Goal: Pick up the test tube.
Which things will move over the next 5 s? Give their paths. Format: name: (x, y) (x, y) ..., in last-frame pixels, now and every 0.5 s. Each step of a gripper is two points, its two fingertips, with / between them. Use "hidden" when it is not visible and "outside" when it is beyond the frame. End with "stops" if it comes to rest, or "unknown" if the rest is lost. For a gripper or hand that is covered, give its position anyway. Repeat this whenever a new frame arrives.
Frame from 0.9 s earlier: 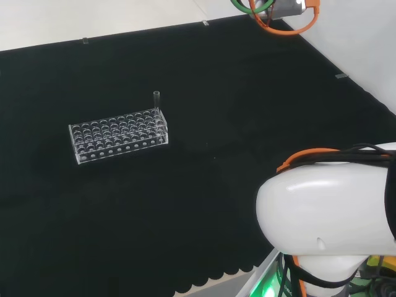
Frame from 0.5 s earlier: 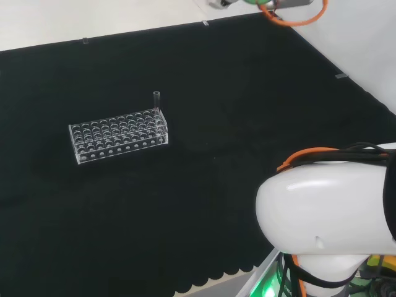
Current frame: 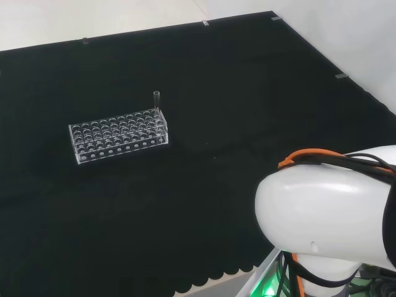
robot gripper: outside outside outside outside (191, 13)/(187, 5) (179, 40)/(175, 30) (167, 67)/(162, 55) (157, 90)/(152, 77) (158, 97)/(152, 85) (159, 104)/(153, 93) (159, 108)/(153, 98)

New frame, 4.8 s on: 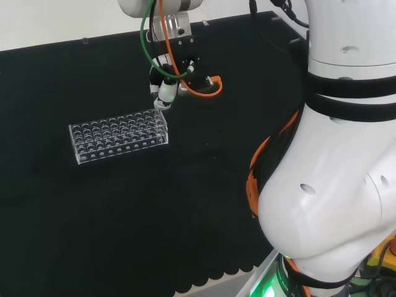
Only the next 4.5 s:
clear test tube: (158, 110) (157, 110) (155, 110) (157, 110) (158, 110) (157, 109) (157, 108) (156, 103) (156, 93) (155, 86)
robot gripper: (160, 108)/(155, 97) (157, 108)/(152, 99) (155, 109)/(148, 102) (158, 107)/(154, 100) (160, 105)/(156, 100) (160, 101)/(153, 96) (158, 98)/(151, 93) (157, 92)/(150, 87) (157, 81)/(150, 76) (157, 74)/(150, 69)

